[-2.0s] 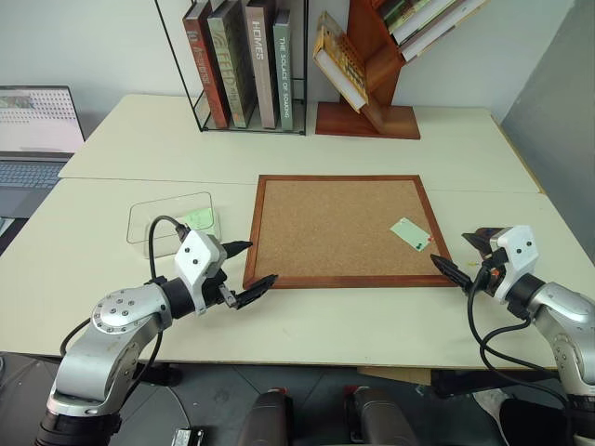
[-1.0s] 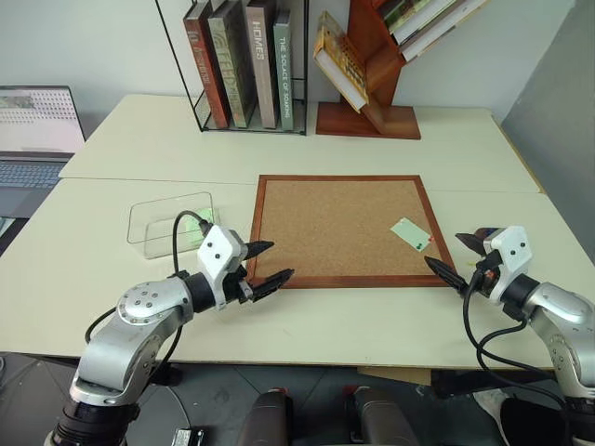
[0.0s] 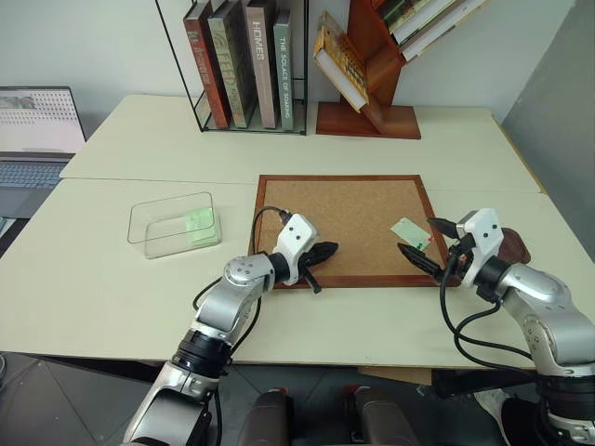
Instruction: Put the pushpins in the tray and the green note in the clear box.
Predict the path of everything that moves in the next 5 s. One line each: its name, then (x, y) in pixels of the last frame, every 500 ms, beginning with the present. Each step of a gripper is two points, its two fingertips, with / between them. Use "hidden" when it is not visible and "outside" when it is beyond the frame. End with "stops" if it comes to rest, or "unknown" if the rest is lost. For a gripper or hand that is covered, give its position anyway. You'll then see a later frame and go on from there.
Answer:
blue pushpin: (403, 222) (403, 222) (403, 222) (403, 222) (406, 218) (412, 209) hidden hidden hidden hidden hidden
left gripper: (338, 244)/(337, 247) (337, 249)/(337, 252) (338, 249)/(338, 252) (337, 249)/(337, 252) (338, 250)/(338, 253) (339, 252)/(339, 254) (342, 254)/(342, 256) stops
right gripper: (397, 243)/(427, 219) (390, 231)/(419, 212) (388, 225)/(411, 211) (396, 222)/(408, 216) (403, 218)/(408, 215) (410, 209)/(414, 206) (452, 214)/(456, 210) (479, 236)/(483, 230) (470, 246)/(487, 231) (429, 238)/(448, 229) (424, 235)/(435, 230)

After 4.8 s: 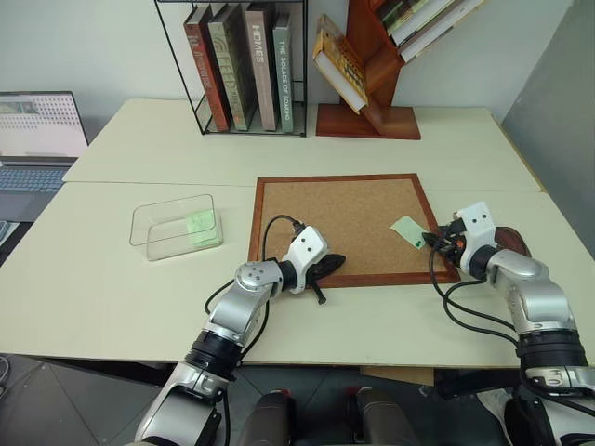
pink pushpin: (429, 236) (429, 235) hidden hidden (491, 241) hidden hidden hidden hidden (489, 241) (489, 241)
right gripper: (422, 234)/(439, 228) (426, 236)/(430, 233) (450, 239)/(454, 235) (475, 242)/(479, 238) (480, 251)/(498, 232) (450, 249)/(470, 232) (420, 247)/(442, 232) (404, 249)/(424, 235) (399, 251)/(419, 236) (397, 252)/(415, 238) (404, 250)/(417, 240)

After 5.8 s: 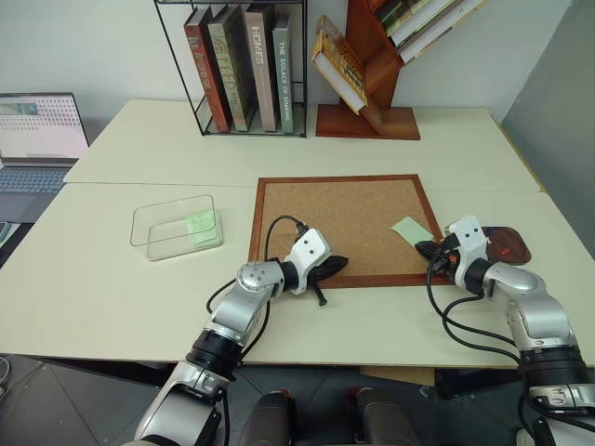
green note: (412, 232) (416, 222) (418, 217) (410, 208) (391, 200) (371, 195) (365, 198) (358, 202) (353, 204) (352, 209) (351, 214)
green pushpin: (419, 244) (425, 232) (427, 224) (421, 217) (401, 210) (381, 205) (377, 206) (373, 206) (369, 205) (430, 223) (492, 242)
left gripper: (348, 258)/(347, 261) (348, 258)/(347, 261) (348, 250)/(348, 253) (350, 231)/(351, 234) (353, 201)/(356, 206) (358, 174)/(361, 182) (359, 179)/(361, 186) (360, 185)/(361, 189) (361, 190)/(362, 192) (360, 194)/(361, 197) (360, 198)/(361, 201)
right gripper: (415, 246)/(419, 242) (420, 234)/(425, 230) (422, 227)/(427, 223) (415, 219)/(420, 215) (396, 213)/(400, 208) (377, 209)/(381, 203) (372, 209)/(377, 204) (368, 209)/(373, 204) (364, 208)/(369, 203) (427, 226)/(431, 221) (489, 243)/(493, 239)

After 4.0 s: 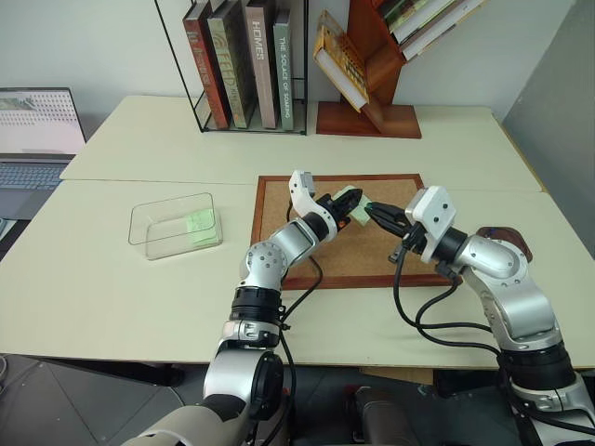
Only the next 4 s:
green note: (353, 204) (352, 209) (351, 214) (299, 209) (232, 202) (165, 196) (168, 206) (176, 217) (183, 225)
green pushpin: (369, 205) (430, 223) (492, 242) hidden hidden hidden hidden hidden hidden
left gripper: (361, 190)/(362, 192) (360, 194)/(361, 197) (360, 198)/(361, 201) (307, 194)/(308, 196) (239, 188)/(241, 191) (170, 183)/(173, 186) (152, 190)/(174, 188) (137, 196)/(182, 187) (125, 197)/(191, 184)
right gripper: (364, 208)/(369, 203) (427, 226)/(431, 221) (489, 243)/(493, 239) (442, 247)/(450, 230) (386, 247)/(395, 223) (330, 247)/(340, 216) (328, 247)/(338, 214) (326, 246)/(336, 214) (329, 238)/(342, 206)

